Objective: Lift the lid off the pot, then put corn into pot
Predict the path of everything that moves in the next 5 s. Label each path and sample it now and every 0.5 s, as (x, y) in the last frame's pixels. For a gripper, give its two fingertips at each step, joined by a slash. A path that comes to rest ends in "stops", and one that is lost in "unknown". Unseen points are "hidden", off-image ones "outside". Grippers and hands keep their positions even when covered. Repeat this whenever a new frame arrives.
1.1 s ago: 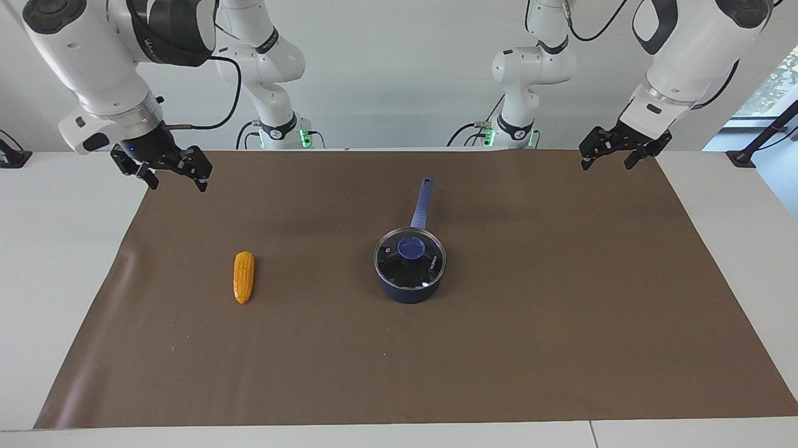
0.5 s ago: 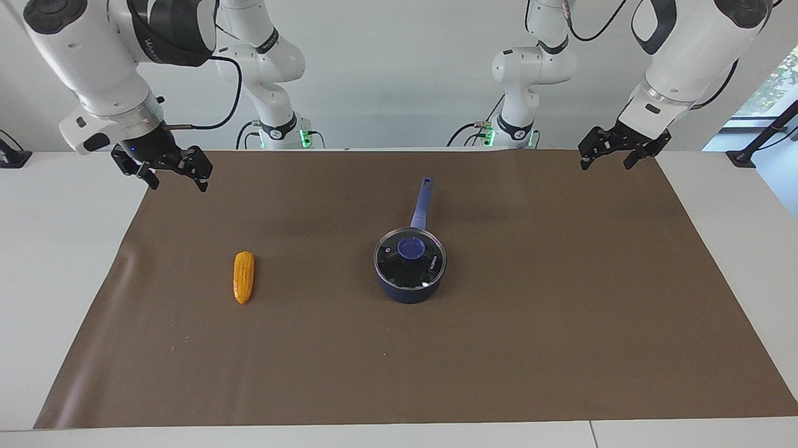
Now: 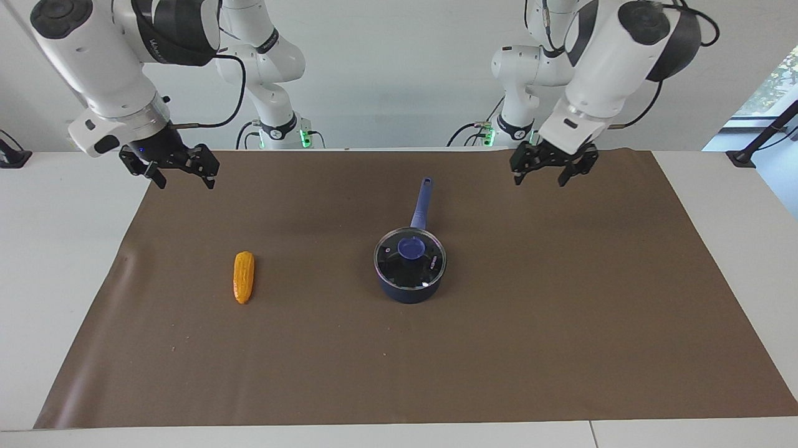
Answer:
yellow corn cob: (244, 277) (244, 277) (244, 277) (244, 277) (246, 277) (262, 272) (313, 261) (376, 258) (415, 264) (407, 266) (405, 266)
glass lid with blue knob: (410, 258) (410, 258) (410, 258) (410, 258) (411, 258) (411, 256) (436, 250) (521, 245) (595, 249) (603, 255) (603, 257)
robot's left gripper: (521, 181)/(562, 182) (401, 248)/(439, 249) (397, 251)/(434, 254) (395, 251)/(432, 254) (397, 252)/(426, 254) (398, 252)/(424, 254) (413, 238)/(441, 240) (531, 239)/(559, 237) (602, 246)/(625, 245) (601, 252)/(623, 252) (601, 253)/(624, 254)
robot's right gripper: (164, 185)/(209, 186) (204, 233)/(244, 231) (227, 261)/(261, 259) (234, 270)/(259, 268) (240, 267)/(255, 266) (263, 261)/(279, 259) (307, 250)/(324, 248) (378, 242)/(395, 240) (406, 259)/(421, 258) (398, 257)/(413, 257) (381, 255)/(412, 255)

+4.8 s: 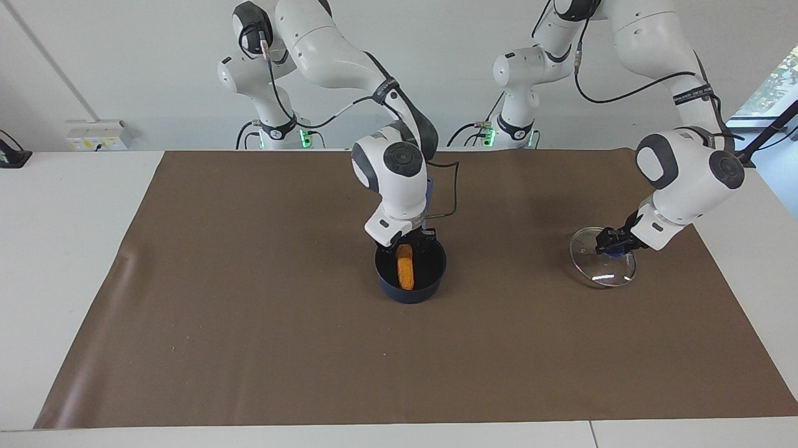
robot's left gripper: (600, 253)/(622, 253) (597, 257)/(620, 257) (596, 258)/(620, 260) (593, 256)/(623, 260) (594, 242)/(630, 243) (592, 175)/(633, 176) (585, 166)/(625, 166) (592, 166)/(632, 165) stops
robot's right gripper: (394, 257)/(415, 257) (354, 252)/(393, 253) (222, 205)/(269, 208) (170, 196)/(215, 194) (172, 183)/(217, 181) (170, 186)/(215, 183) (173, 188)/(217, 186) (167, 181)/(212, 179) stops

